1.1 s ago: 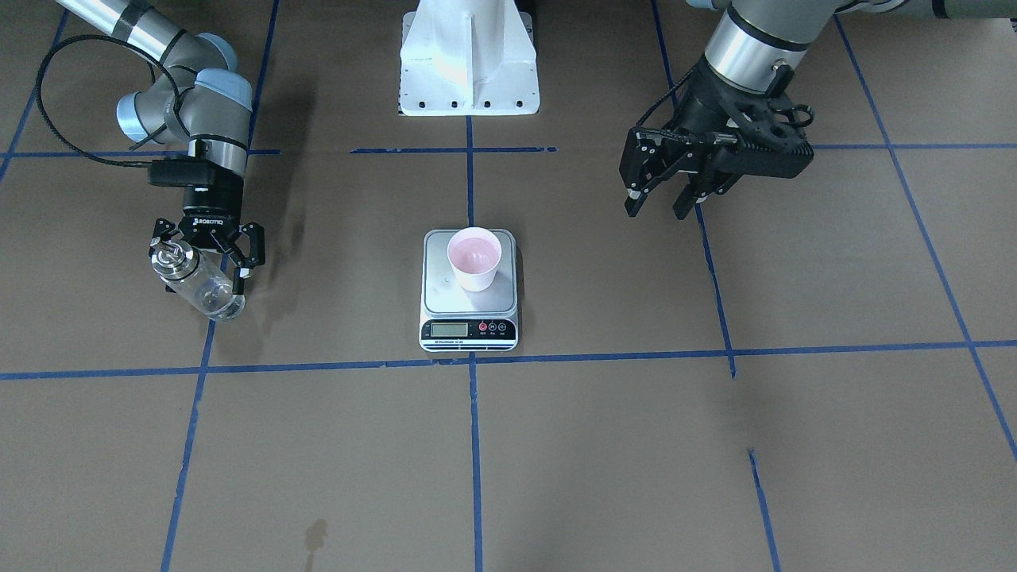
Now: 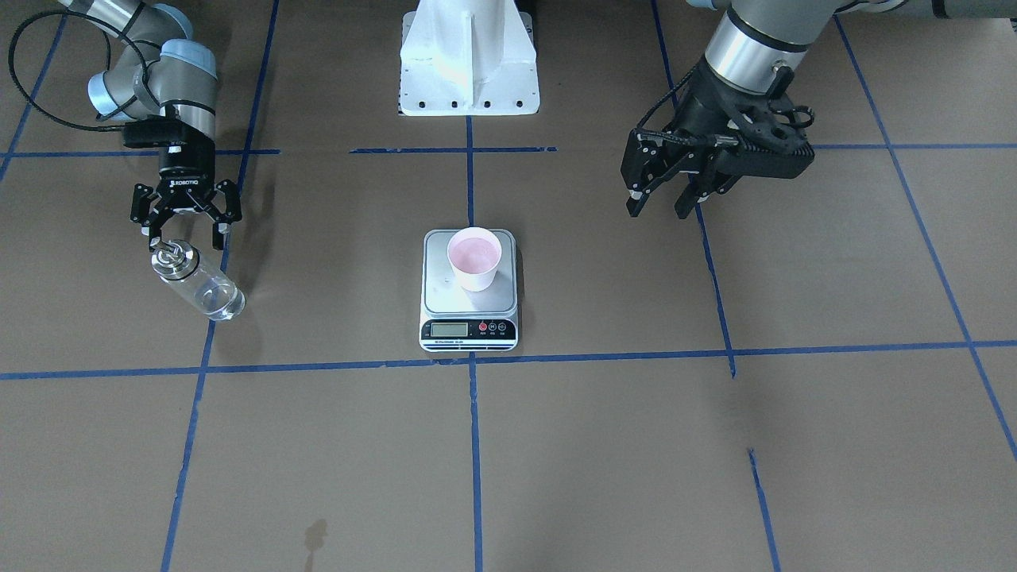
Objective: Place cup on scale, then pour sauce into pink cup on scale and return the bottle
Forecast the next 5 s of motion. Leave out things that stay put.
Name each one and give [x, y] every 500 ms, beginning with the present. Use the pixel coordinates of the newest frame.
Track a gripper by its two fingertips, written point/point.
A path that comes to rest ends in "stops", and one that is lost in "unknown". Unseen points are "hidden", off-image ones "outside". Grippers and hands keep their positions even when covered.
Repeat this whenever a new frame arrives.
robot's left gripper: [676, 214]/[632, 211] [675, 214]/[630, 212] [650, 209]/[606, 207] [635, 208]/[591, 206] [694, 234]/[648, 229] [824, 271]/[774, 264] [961, 286]/[906, 277] outside outside outside outside
robot's right gripper: [217, 253]/[159, 256] [176, 244]/[118, 248] [140, 241]/[82, 247] [96, 274]/[35, 279] [82, 318]/[21, 326] [42, 371]/outside outside outside outside outside outside

